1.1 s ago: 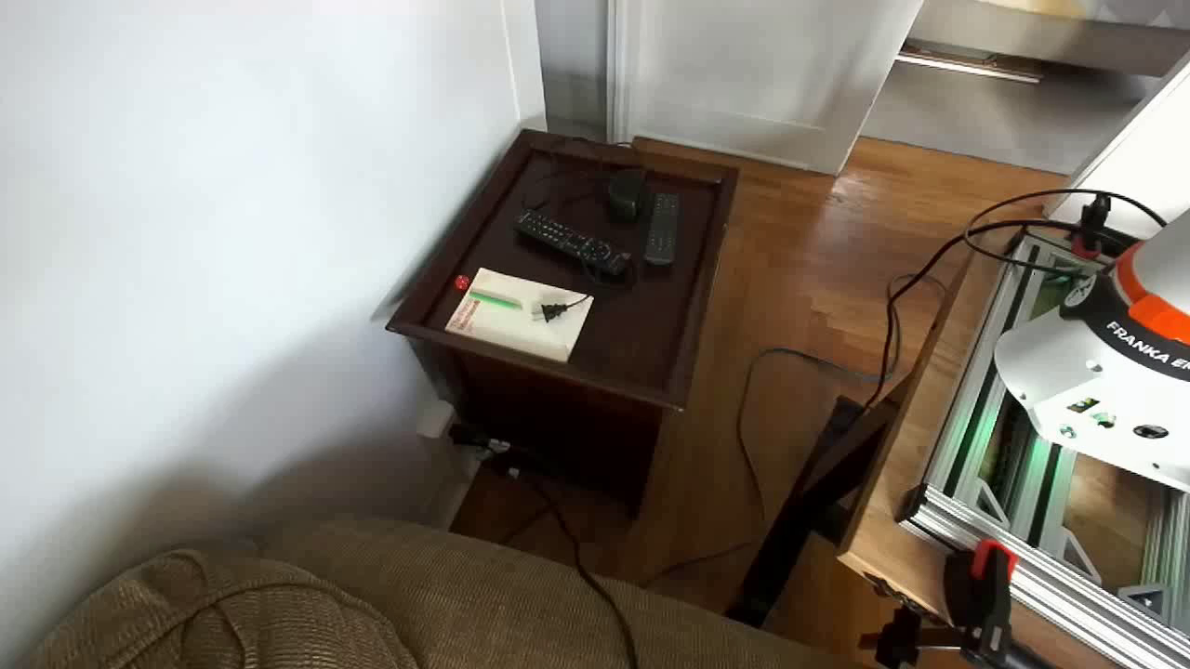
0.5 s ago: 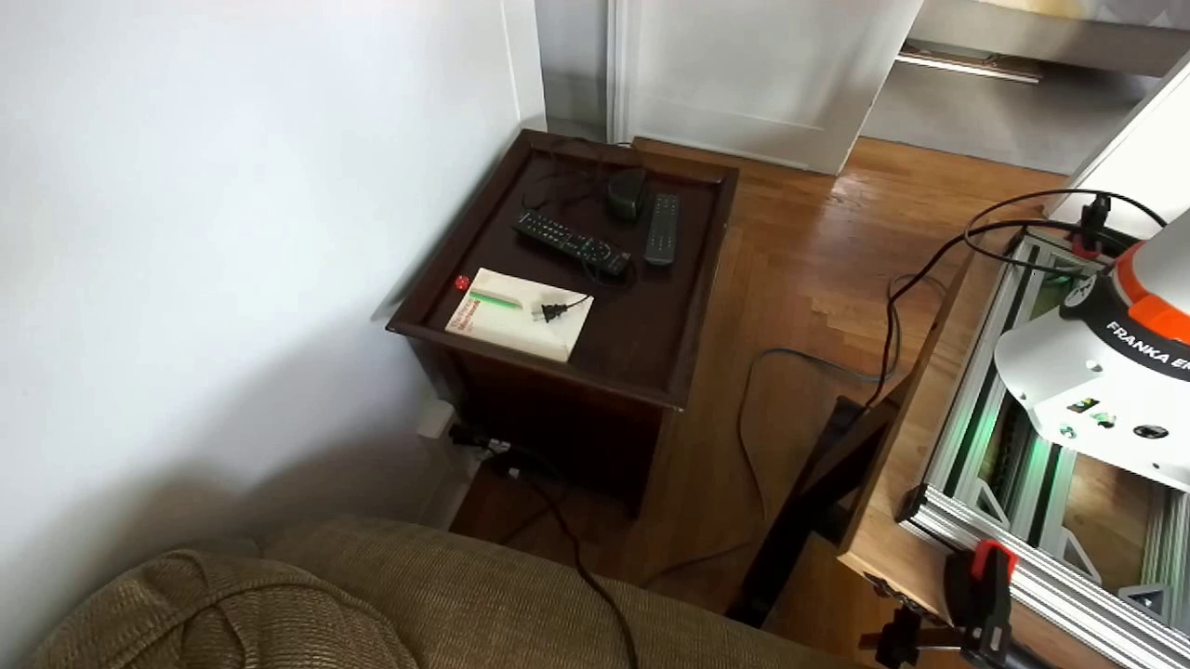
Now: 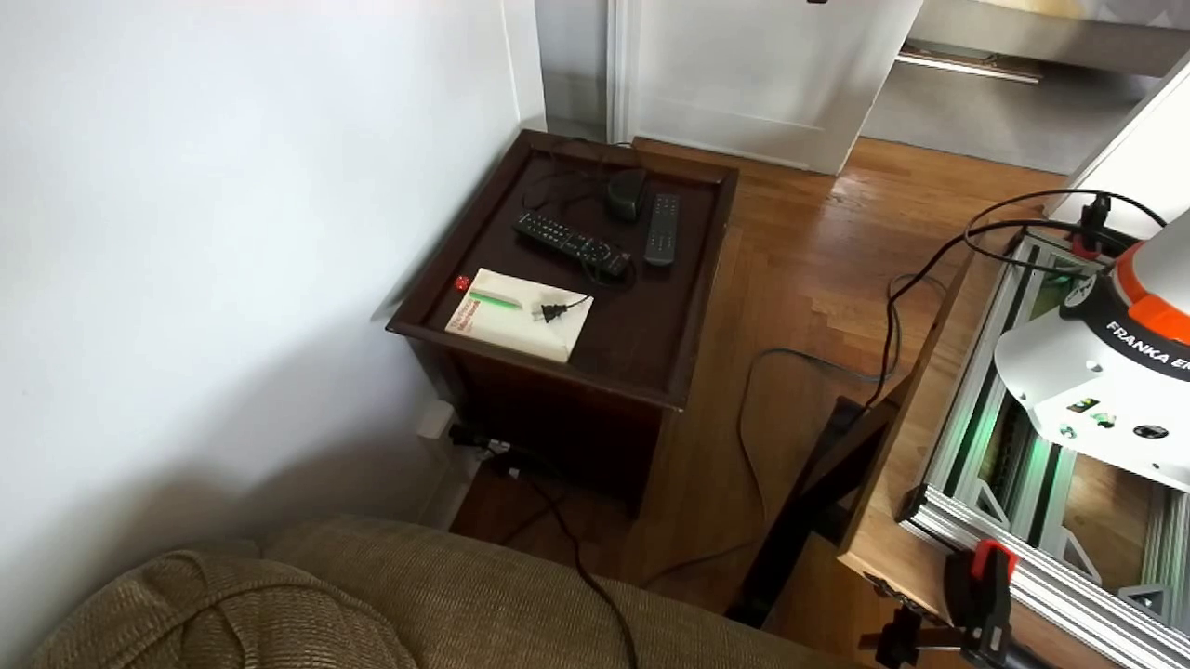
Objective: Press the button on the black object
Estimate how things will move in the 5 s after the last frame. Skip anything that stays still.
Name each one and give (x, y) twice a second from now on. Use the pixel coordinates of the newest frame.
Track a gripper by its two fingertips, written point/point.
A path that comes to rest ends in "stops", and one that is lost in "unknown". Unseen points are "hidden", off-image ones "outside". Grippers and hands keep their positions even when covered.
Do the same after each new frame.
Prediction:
gripper: outside/(820, 2) (791, 33)/(742, 66) (765, 83)/(712, 114) (733, 125)/(704, 138) (680, 152)/(679, 153) (653, 162)/(652, 162) (652, 160)/(651, 160) (643, 160)/(642, 160) (637, 168)/(636, 168) (634, 171)/(634, 171) (628, 173)/(627, 173)

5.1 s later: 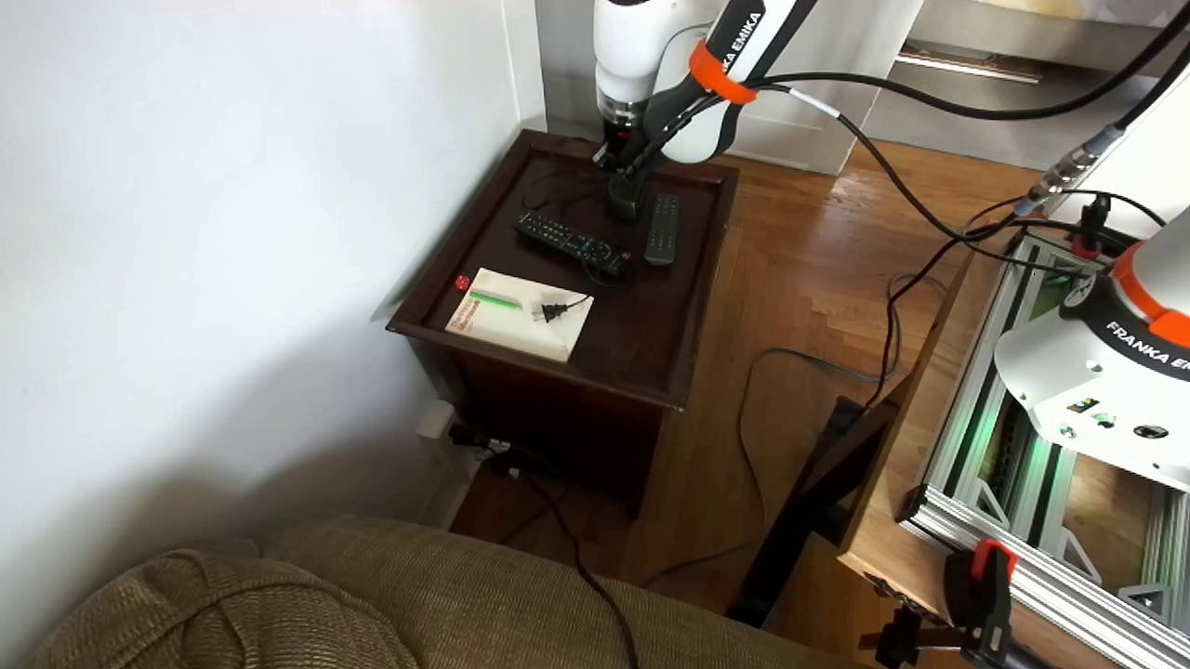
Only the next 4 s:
gripper: (626, 173)/(626, 173) (624, 176)/(624, 176) (623, 177)/(623, 177) (620, 178)/(620, 178) (621, 178)/(620, 179) (627, 179)/(626, 179) (629, 170)/(628, 170) (631, 134)/(627, 137) (653, 101)/(620, 123)

